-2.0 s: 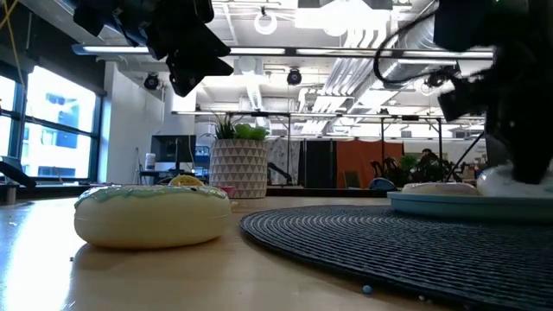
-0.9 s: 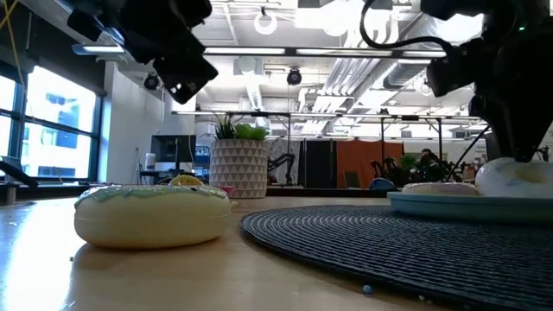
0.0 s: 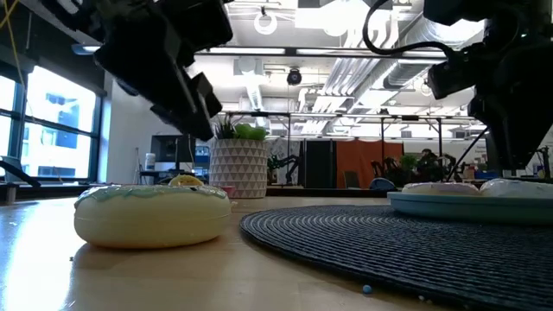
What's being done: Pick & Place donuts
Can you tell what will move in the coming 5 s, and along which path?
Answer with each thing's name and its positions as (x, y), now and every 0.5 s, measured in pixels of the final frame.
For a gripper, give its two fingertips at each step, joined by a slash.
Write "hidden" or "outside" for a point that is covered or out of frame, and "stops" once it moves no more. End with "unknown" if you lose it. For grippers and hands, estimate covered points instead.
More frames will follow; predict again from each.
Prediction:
green iced donut with dark drizzle: (153, 217) (156, 206) (194, 174) (354, 79) (451, 154) (474, 179) (471, 180) (466, 181) stops
pink iced donut: (441, 194) (441, 194) (441, 194) (441, 194) (440, 193) (435, 186) (431, 187) (429, 190) stops
robot's left gripper: (205, 136)/(190, 120) (188, 203)/(170, 194) (189, 207)/(185, 206) (353, 55)/(353, 55) (441, 145)/(442, 145) (454, 171)/(455, 171) (440, 161)/(453, 164) (359, 90)/(364, 86) outside outside (142, 1)/outside
robot's right gripper: (521, 168)/(508, 169) (511, 168)/(500, 168) (514, 164)/(504, 168) (495, 83)/(488, 87) (492, 52)/(486, 56) (489, 45)/(484, 49) (490, 44)/(484, 49) (488, 42)/(483, 47) outside outside outside

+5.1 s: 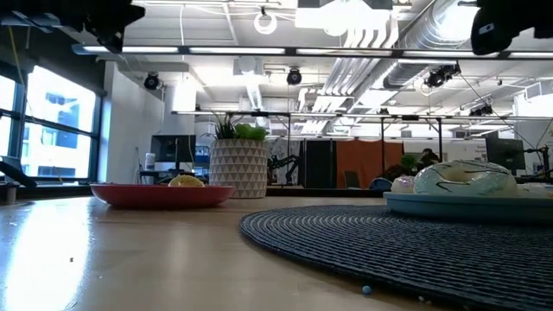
robot's left gripper: (144, 10)/outside (148, 5)/outside (137, 18)/(127, 7) (137, 40)/(126, 31) (132, 82)/(121, 76) (132, 82)/(121, 76) (130, 81)/(119, 75) (126, 79)/(113, 72) stops
robot's right gripper: outside (477, 13)/(457, 23) (466, 19)/(448, 29) (455, 40)/(439, 47) (438, 51)/(427, 57) stops

